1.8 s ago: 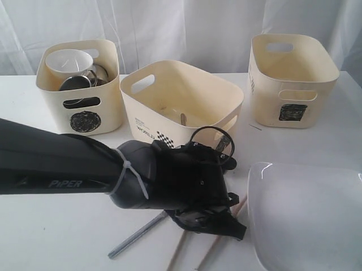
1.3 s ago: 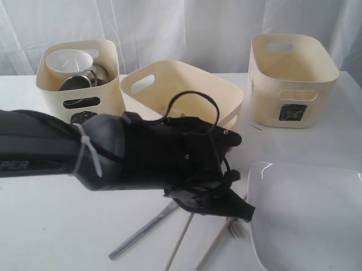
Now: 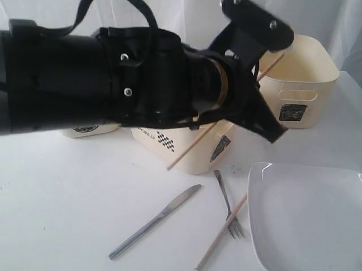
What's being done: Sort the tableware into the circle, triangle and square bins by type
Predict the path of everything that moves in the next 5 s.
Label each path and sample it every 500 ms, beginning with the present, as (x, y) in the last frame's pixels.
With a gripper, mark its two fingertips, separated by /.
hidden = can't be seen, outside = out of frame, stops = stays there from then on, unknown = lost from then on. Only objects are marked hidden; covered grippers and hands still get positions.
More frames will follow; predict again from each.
wooden chopstick: (226, 112) (204, 51) (199, 57) (194, 63) hidden hidden hidden hidden hidden (172, 106) (172, 106)
robot's left gripper: (244, 90)/(250, 94) (224, 20)/(229, 23) (226, 43)/(231, 46) (215, 50)/(219, 53) (200, 45)/(216, 50) (202, 97)/(219, 105) (209, 128)/(227, 136) (216, 133)/(233, 144) (233, 145)/(250, 159) (252, 160)/(269, 178) (238, 152)/(256, 166)

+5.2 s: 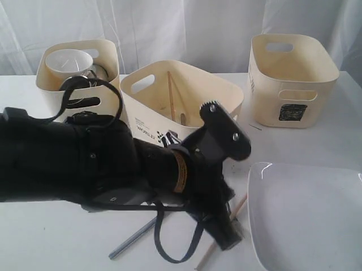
wooden chopstick: (231, 219) (231, 219) (231, 219) (231, 219) (231, 219) (231, 208) (231, 189) (244, 119) (218, 50) (218, 72) (218, 106)
white square plate: (310, 219) (310, 219) (310, 219) (310, 219) (310, 219) (315, 223) (324, 229) (328, 231) stops
robot's left gripper: (218, 179)/(233, 198) (193, 204)/(210, 222) (208, 226)/(226, 241) (208, 227)/(233, 248) (205, 237)/(228, 260) (208, 248)/(214, 255) (198, 216)/(204, 221) (211, 156)/(217, 161) (200, 77)/(206, 81) (191, 88)/(201, 95) (165, 92)/(181, 103)

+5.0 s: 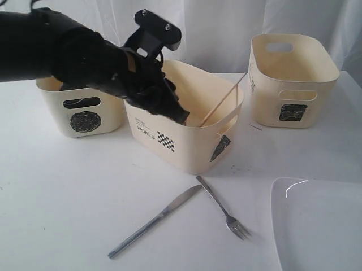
steel table knife: (156, 221) (156, 221) (156, 221) (156, 221) (156, 221) (157, 221) (156, 209) (162, 197) (169, 184) stops
steel fork: (224, 209) (224, 209) (224, 209) (224, 209) (224, 209) (224, 209) (224, 209) (231, 218) (238, 226) stops
robot's left gripper: (165, 92)/(181, 103) (121, 184)/(140, 206) (129, 211)/(150, 241) (137, 219)/(157, 248) (126, 225)/(145, 252) (132, 234)/(138, 243) (131, 221)/(137, 229) (145, 179)/(151, 187) (158, 150)/(160, 152) (132, 168)/(141, 188) (141, 165)/(140, 191)

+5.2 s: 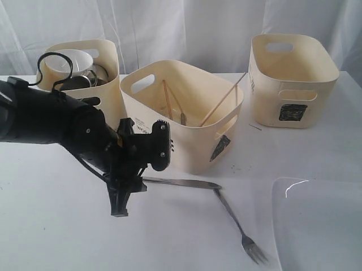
steel table knife: (171, 182) (171, 182) (171, 182) (171, 182) (171, 182) (171, 183) (170, 191) (169, 199) (168, 205) stops
robot's left gripper: (144, 167)/(144, 193) (151, 175)/(156, 200) (163, 194)/(175, 218) (139, 157)/(150, 177) (146, 173)/(148, 195) (152, 167)/(151, 189) (150, 176)/(149, 198) (146, 191)/(146, 206) (138, 224)/(140, 238) (142, 195)/(157, 213) (149, 195)/(170, 212)

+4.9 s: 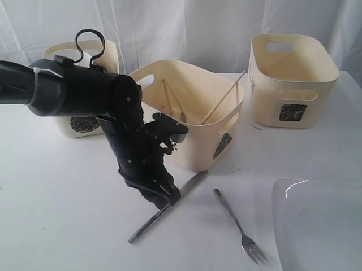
wooden chopstick: (170, 110) (170, 110) (170, 110) (170, 110) (170, 110) (170, 110) (170, 110) hidden (173, 113) (177, 119) hidden
wooden chopstick: (218, 104) (218, 104) (218, 104) (218, 104) (218, 104) (218, 104) (218, 104) (218, 104) (223, 104) (230, 103) (229, 103)
steel table knife: (169, 206) (169, 206) (169, 206) (169, 206) (150, 221) (152, 197) (174, 152) (188, 73) (194, 88) (190, 123) hidden
robot's left gripper: (145, 190)/(165, 207) (152, 206)/(174, 224) (150, 207)/(173, 225) (140, 209)/(170, 232) (139, 225)/(146, 232) (123, 215)/(130, 223) (149, 167)/(157, 176) (162, 89)/(169, 97) (190, 79)/(197, 85) (175, 85)/(190, 99) (186, 147)/(182, 172)

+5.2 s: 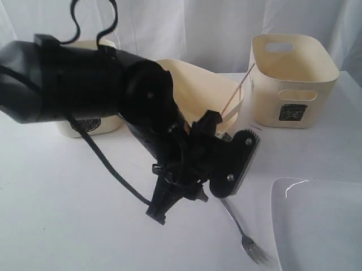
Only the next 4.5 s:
robot's left gripper: (212, 177)/(201, 201) (247, 208)/(230, 230) (245, 202)/(217, 241) (242, 199)/(228, 231) (250, 210)/(231, 259) (254, 229)/outside (256, 224)/outside (260, 226)/(226, 265) (250, 245)/outside (247, 237)/(221, 268)

